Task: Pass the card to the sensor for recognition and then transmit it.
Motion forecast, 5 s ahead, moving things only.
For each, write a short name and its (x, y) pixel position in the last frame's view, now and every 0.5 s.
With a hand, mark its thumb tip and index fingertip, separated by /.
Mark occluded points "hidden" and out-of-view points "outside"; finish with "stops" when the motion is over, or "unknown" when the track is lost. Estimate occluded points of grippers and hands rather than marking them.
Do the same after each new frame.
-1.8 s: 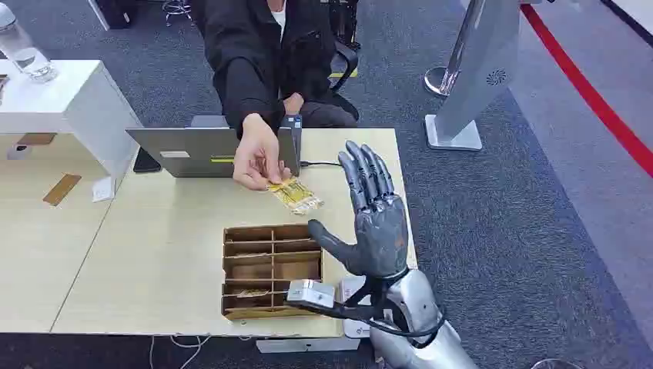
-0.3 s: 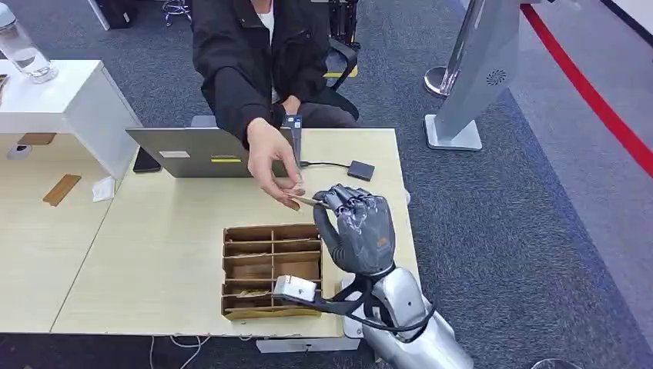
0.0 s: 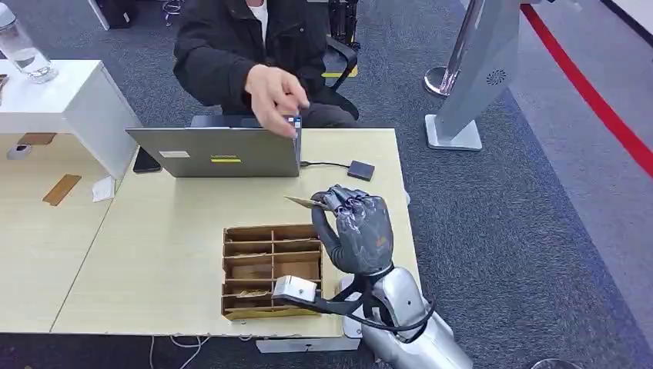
yellow printed card: (309, 204) (311, 217) (329, 230) (335, 241) (342, 251) (347, 261) (347, 268) (348, 271) (349, 277) (351, 284) (352, 287)
robot hand: (316, 209)/(314, 197) (318, 220)/(320, 208) (332, 235)/(334, 221) (340, 246)/(343, 232) (348, 256)/(352, 242) (354, 265)/(359, 252) (354, 271)/(360, 257) (354, 273)/(361, 261) (356, 279)/(363, 266) (358, 286)/(365, 272) (360, 289)/(366, 275)
human hand on the left: (305, 104)/(293, 135) (301, 42)/(301, 53) (319, 70)/(318, 81) (313, 76)/(311, 86) (307, 81)/(304, 91) (302, 86)/(297, 96) stops
human hand on the right: outside (276, 105)/(274, 115) (278, 104)/(282, 114) (270, 105)/(273, 115) (263, 107)/(265, 116) (257, 108)/(258, 116) stops

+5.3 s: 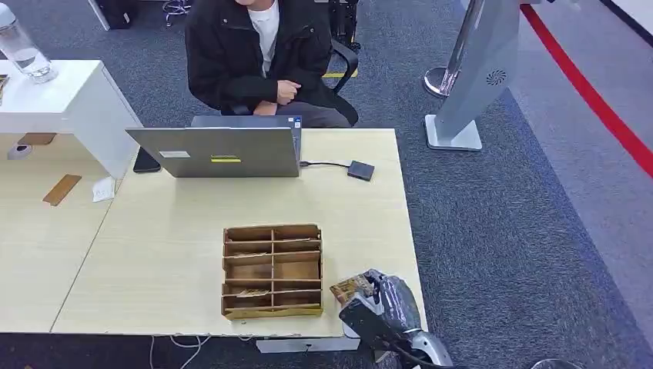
yellow printed card: (353, 288) (356, 290) (360, 292) (365, 292) (369, 291) (370, 291) (371, 288) (373, 284) (374, 280) (381, 268) (383, 253)
robot hand: (360, 291)/(366, 276) (363, 293)/(369, 278) (366, 294)/(372, 279) (369, 294)/(375, 279) (369, 295)/(375, 279) (369, 295)/(375, 279) (372, 291)/(378, 276) (375, 287)/(381, 272) (379, 282)/(384, 268) (384, 271)/(389, 258) (387, 258)/(392, 246)

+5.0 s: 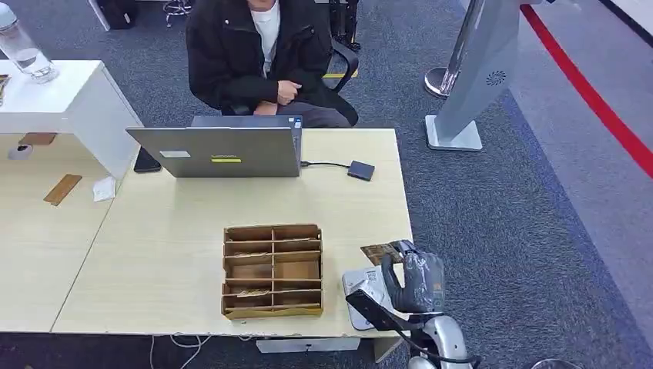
yellow printed card: (383, 253) (371, 234) (357, 222) (342, 201) (324, 173) (302, 159) (274, 51) (278, 78) (279, 83) stops
robot hand: (387, 258)/(392, 246) (377, 239)/(382, 226) (362, 227)/(367, 214) (348, 206)/(352, 193) (329, 180)/(332, 162) (303, 180)/(305, 141) (295, 195)/(307, 124) (290, 212)/(307, 140) (288, 230)/(306, 158) (283, 249)/(295, 177) (278, 265)/(275, 196)
human hand on the left: (299, 86)/(293, 96) (297, 81)/(292, 90) (272, 87)/(284, 78) (294, 133)/(305, 135) (311, 163)/(310, 187) (296, 155)/(306, 168) (276, 49)/(278, 60) (281, 73)/(284, 85) (282, 76)/(283, 91) (282, 83)/(283, 95) (278, 84)/(283, 94)

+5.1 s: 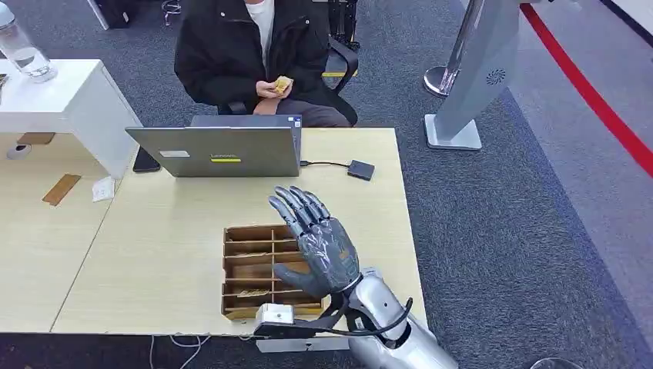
robot hand: (276, 268)/(271, 200) (282, 266)/(270, 203) (288, 264)/(275, 205) (290, 264)/(276, 205) (291, 264)/(276, 205) (292, 264)/(276, 205) (292, 264)/(276, 205) (292, 260)/(281, 216) (292, 251)/(288, 233) (292, 248)/(289, 237) (291, 246)/(288, 236)

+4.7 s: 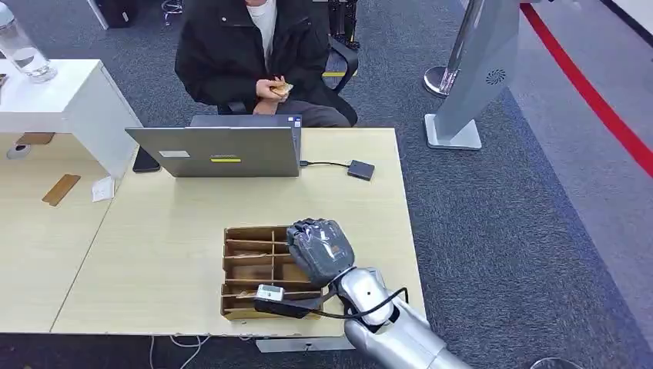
yellow printed card: (282, 89) (284, 80) (278, 80) (278, 80) (283, 80) (280, 93) (275, 107) (275, 107) hidden hidden hidden
robot hand: (292, 248)/(289, 237) (290, 245)/(287, 235) (284, 234)/(282, 223) (282, 226)/(279, 213) (280, 226)/(272, 200) (276, 252)/(267, 207) (272, 289)/(264, 229) (275, 312)/(261, 252) (286, 326)/(263, 267) (291, 325)/(267, 267) (290, 321)/(269, 270)
human hand on the left: (283, 84)/(283, 96) (281, 80)/(281, 91) (279, 85)/(283, 94) (277, 83)/(280, 92) (280, 83)/(280, 92) (277, 92)/(271, 101) (272, 99)/(262, 108) (276, 97)/(268, 106) (280, 101)/(276, 110) stops
human hand on the right: (257, 107)/(258, 116) (257, 107)/(258, 116) (257, 107)/(258, 116) (257, 107)/(258, 116) (257, 106)/(258, 115) (266, 102)/(265, 113) (276, 100)/(271, 112) (277, 100)/(275, 111) (277, 98)/(280, 110) stops

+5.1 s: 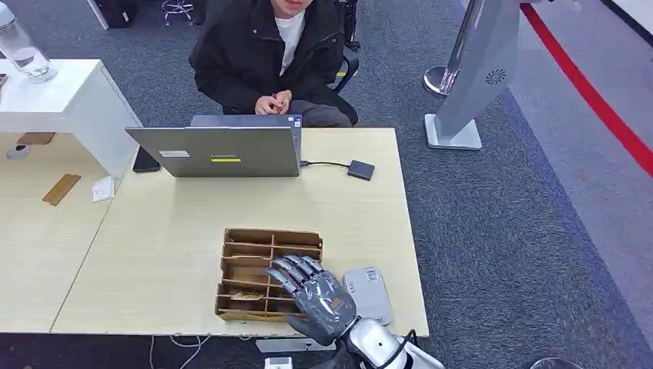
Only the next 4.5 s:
yellow printed card: (246, 297) (246, 297) (246, 297) (246, 297) (246, 297) (284, 300) (294, 301) stops
robot hand: (290, 320)/(269, 270) (292, 321)/(270, 269) (298, 320)/(278, 270) (300, 317)/(283, 275) (302, 314)/(288, 280) (302, 310)/(296, 292) (302, 310)/(298, 295) (302, 312)/(295, 293) (303, 310)/(298, 297) (300, 305)/(296, 293)

